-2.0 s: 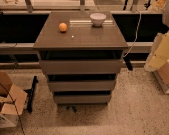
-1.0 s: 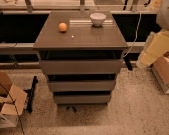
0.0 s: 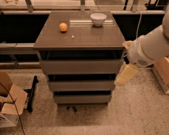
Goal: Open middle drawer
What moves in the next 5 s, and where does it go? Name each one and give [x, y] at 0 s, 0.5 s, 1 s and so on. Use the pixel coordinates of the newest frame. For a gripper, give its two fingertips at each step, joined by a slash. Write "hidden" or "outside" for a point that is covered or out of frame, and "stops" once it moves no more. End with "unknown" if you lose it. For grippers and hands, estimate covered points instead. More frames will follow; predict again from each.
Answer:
robot gripper: [116, 83]/[123, 44] [113, 85]/[120, 50] [110, 88]/[117, 55] [107, 89]/[114, 60] [105, 88]/[114, 63] [104, 89]/[113, 67] [102, 92]/[111, 69] [101, 95]/[110, 74] [101, 96]/[109, 78] [99, 93]/[107, 76] [97, 90]/[106, 75]

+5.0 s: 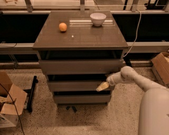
gray drawer: [82, 83] [82, 84] [82, 85] [81, 86] [81, 86] [82, 87] [82, 87] [82, 87] [82, 88] [82, 89] [82, 90]
robot gripper: [97, 90]/[106, 75] [97, 90]/[104, 78] [100, 86]/[102, 81] [99, 89]/[100, 84] [99, 88]/[100, 84] [99, 89]/[101, 84] [97, 94]/[103, 83] [98, 97]/[107, 82] [100, 97]/[108, 86] [103, 96]/[108, 88] [104, 96]/[107, 89]

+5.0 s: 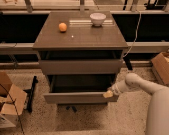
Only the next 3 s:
gray drawer: [82, 90] [82, 90] [82, 90] [82, 92] [82, 92] [82, 95] [82, 95]
robot gripper: [104, 96]/[107, 89] [102, 97]/[107, 90] [100, 101]/[107, 89] [102, 103]/[109, 92] [104, 101]/[108, 94] [104, 106]/[109, 97] [102, 108]/[109, 96]

